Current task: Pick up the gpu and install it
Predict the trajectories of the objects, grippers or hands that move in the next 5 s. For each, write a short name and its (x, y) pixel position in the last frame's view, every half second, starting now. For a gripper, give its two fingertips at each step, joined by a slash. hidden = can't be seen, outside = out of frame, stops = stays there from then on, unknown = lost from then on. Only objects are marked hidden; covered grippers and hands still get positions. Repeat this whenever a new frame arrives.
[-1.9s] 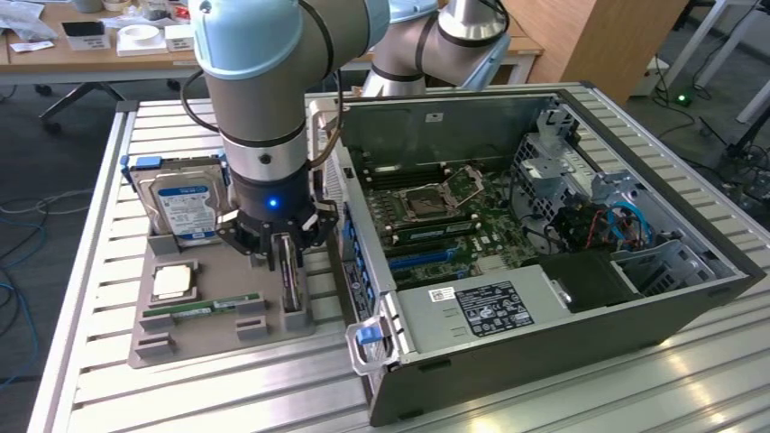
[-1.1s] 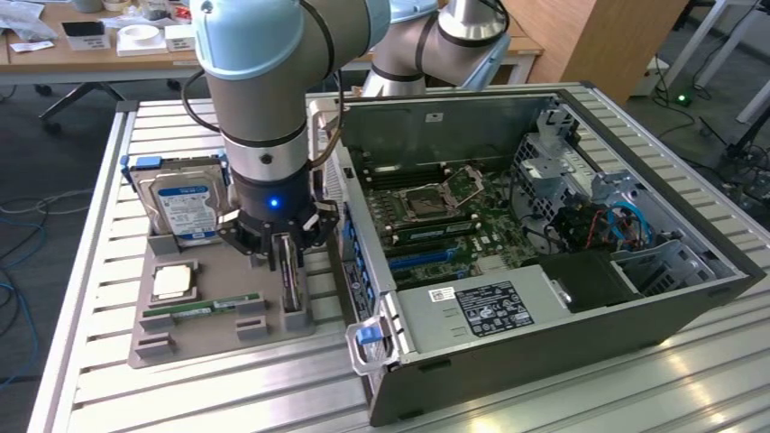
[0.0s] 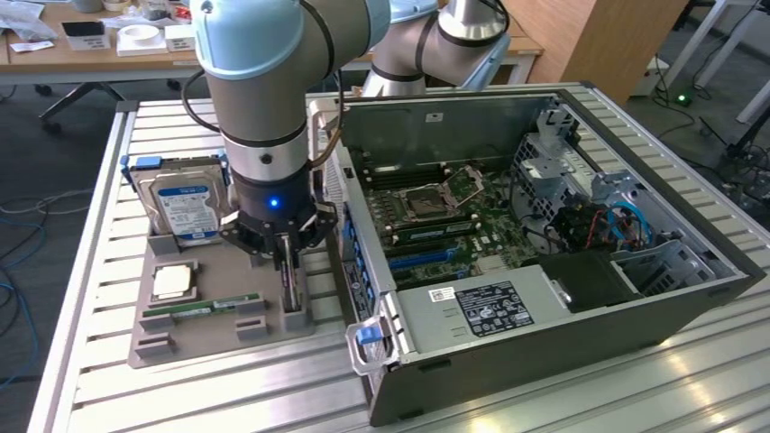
graphics card: (286, 260) (286, 260) (286, 260) (286, 260) (286, 259) (286, 259) (286, 255) (285, 247) (284, 239) (283, 229) (282, 215)
gripper: (295, 264)/(281, 266) (295, 264)/(282, 266) (295, 264)/(282, 266) (295, 264)/(282, 266) (295, 264)/(282, 266) (295, 263)/(282, 265) (294, 259)/(281, 261) (294, 252)/(280, 254) (293, 243)/(279, 244) (292, 232)/(278, 234) (291, 221)/(276, 223)

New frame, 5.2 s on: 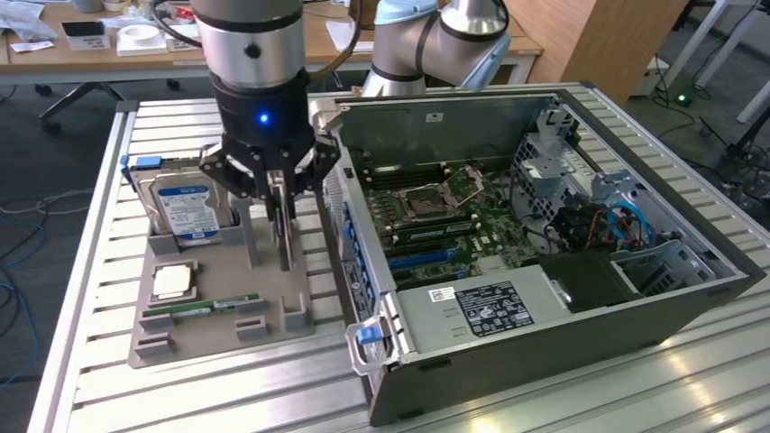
graphics card: (282, 210) (279, 197) (278, 182) (276, 166) (274, 150) (273, 137) (273, 136) (273, 133) (273, 133) (283, 132) (297, 131)
gripper: (291, 216)/(275, 218) (290, 204)/(274, 205) (288, 190)/(272, 192) (287, 175)/(270, 177) (286, 162)/(268, 163) (285, 148)/(267, 149) (285, 147)/(267, 149) (285, 145)/(266, 146) (285, 144)/(266, 146) (291, 144)/(273, 145) (304, 142)/(286, 143)

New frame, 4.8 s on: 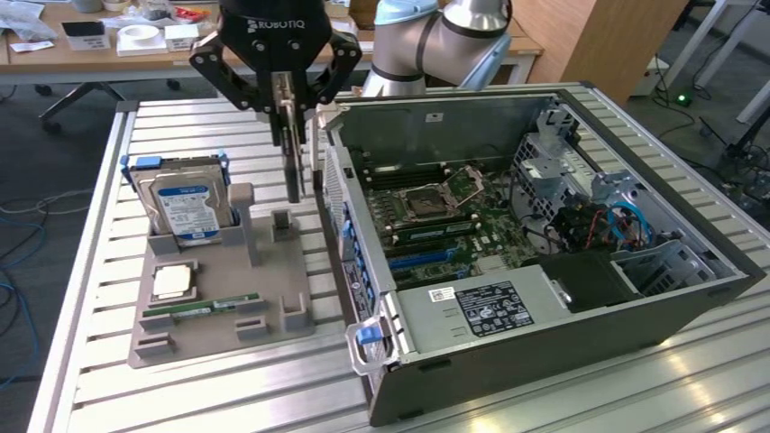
graphics card: (289, 131) (309, 130) (330, 129) (351, 127) (370, 125) (388, 123) (405, 121) (421, 120) (438, 118) (454, 116) (471, 114)
gripper: (298, 143)/(280, 144) (314, 141)/(297, 142) (334, 138)/(317, 140) (354, 136)/(338, 137) (373, 133)/(356, 134) (389, 131)/(374, 132) (406, 128)/(391, 129) (422, 126)/(407, 127) (439, 123)/(425, 124) (456, 121)/(441, 122) (473, 119)/(459, 120)

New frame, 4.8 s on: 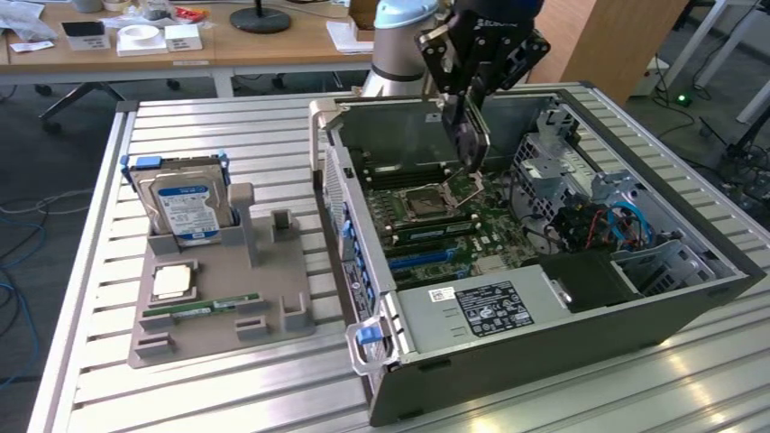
graphics card: (464, 115) (482, 113) (497, 111) (510, 109) (521, 108) (531, 107) (538, 106) (540, 105) (543, 105) stops
gripper: (466, 120)/(452, 121) (483, 118)/(469, 119) (499, 116)/(485, 117) (514, 115)/(501, 116) (526, 113)/(513, 114) (538, 112)/(526, 113) (550, 111)/(537, 112) (557, 111)/(545, 111) stops

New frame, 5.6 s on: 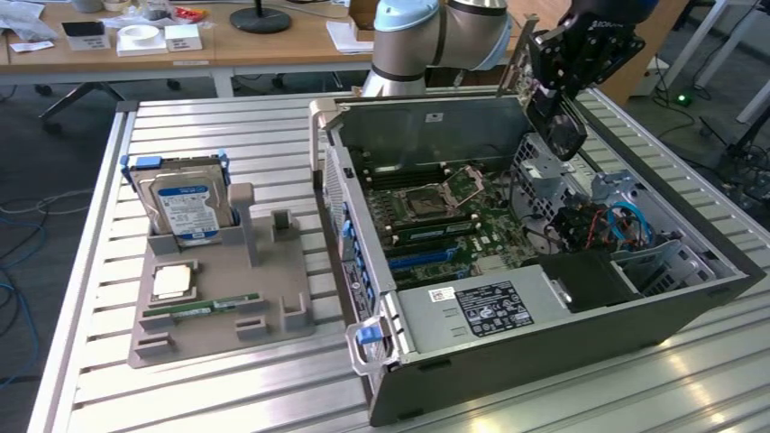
graphics card: (546, 105) (545, 105) (543, 105) (541, 105) (539, 106) (538, 106) (536, 107) (535, 108) stops

